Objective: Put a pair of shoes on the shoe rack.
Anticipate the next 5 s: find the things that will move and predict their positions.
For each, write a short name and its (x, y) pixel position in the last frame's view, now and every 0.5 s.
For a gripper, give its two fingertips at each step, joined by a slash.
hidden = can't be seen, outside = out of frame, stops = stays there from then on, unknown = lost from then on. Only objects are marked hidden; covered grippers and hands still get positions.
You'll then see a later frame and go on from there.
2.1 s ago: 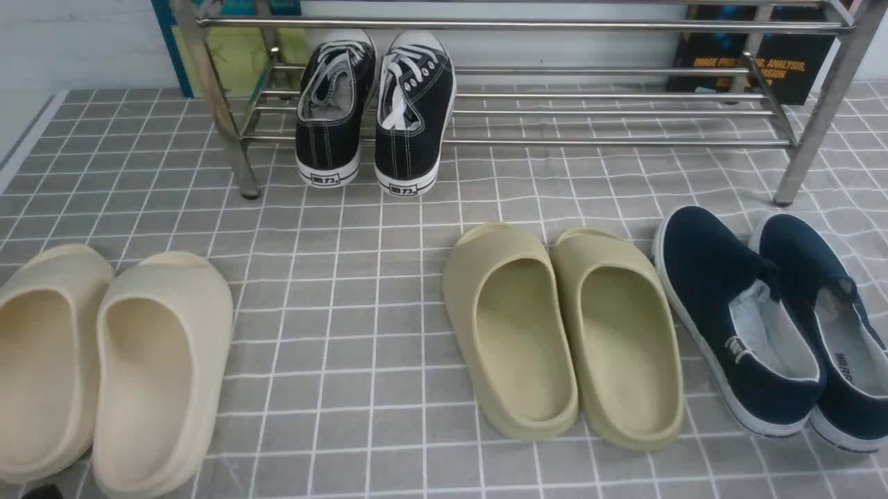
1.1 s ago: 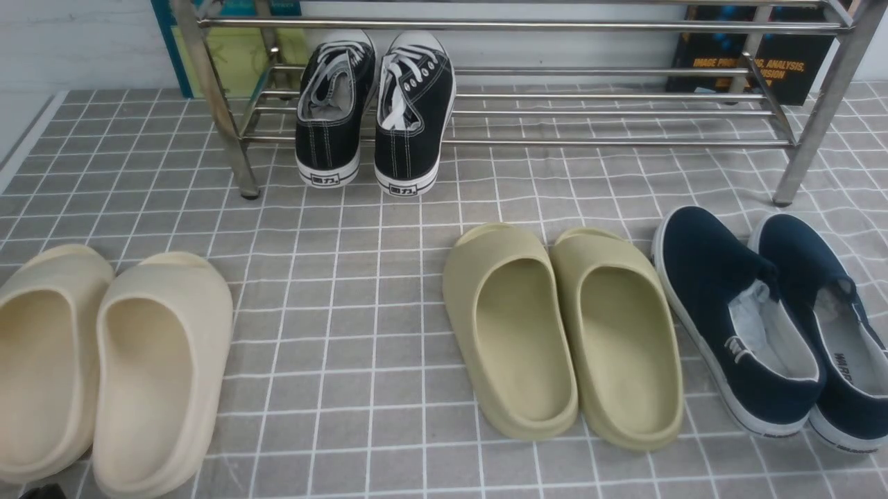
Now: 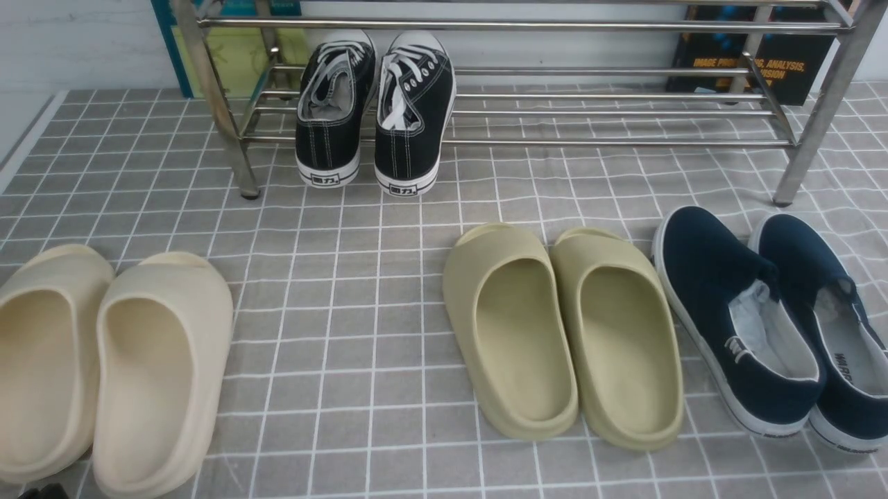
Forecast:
navy slip-on shoe: (738, 320) (738, 320) (738, 320) (738, 320) (738, 320) (738, 320) (777, 264) (746, 205) (660, 140) (620, 107) (618, 110)
robot's right gripper: outside outside outside outside (851, 346)/(855, 344) (739, 389)/(782, 367) (774, 353)/(779, 351) (747, 256)/(752, 254) (661, 186)/(665, 184) (619, 147)/(627, 143) (633, 121)/(677, 104)

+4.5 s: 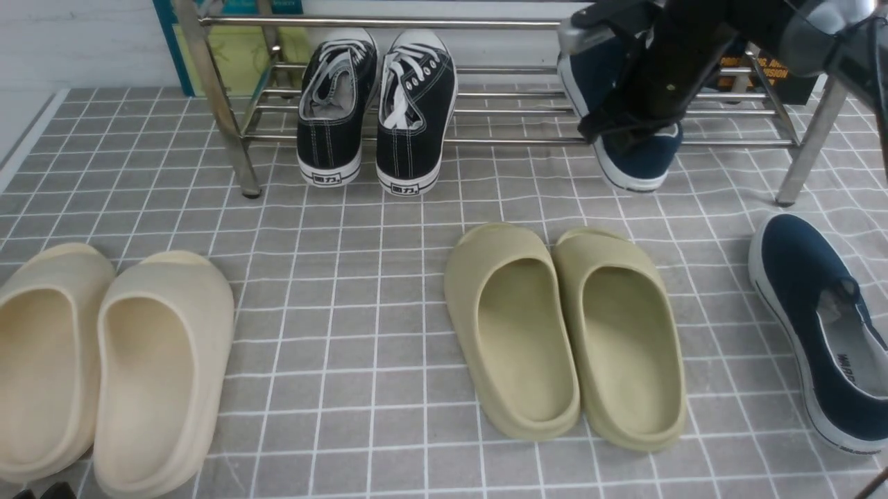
navy slip-on shoe: (827, 330) (827, 330) (827, 330) (827, 329) (827, 307) (809, 208) (741, 143) (697, 97) (692, 108) stops
robot's right gripper: (619, 147)/(627, 143) (633, 121)/(677, 104) (775, 243)/(833, 223) (810, 398)/(868, 386) (842, 387)/(846, 386) (813, 279)/(818, 277) (739, 204)/(742, 202) (700, 158)/(704, 156) (688, 151)/(714, 135) (766, 98)/(793, 89) outside

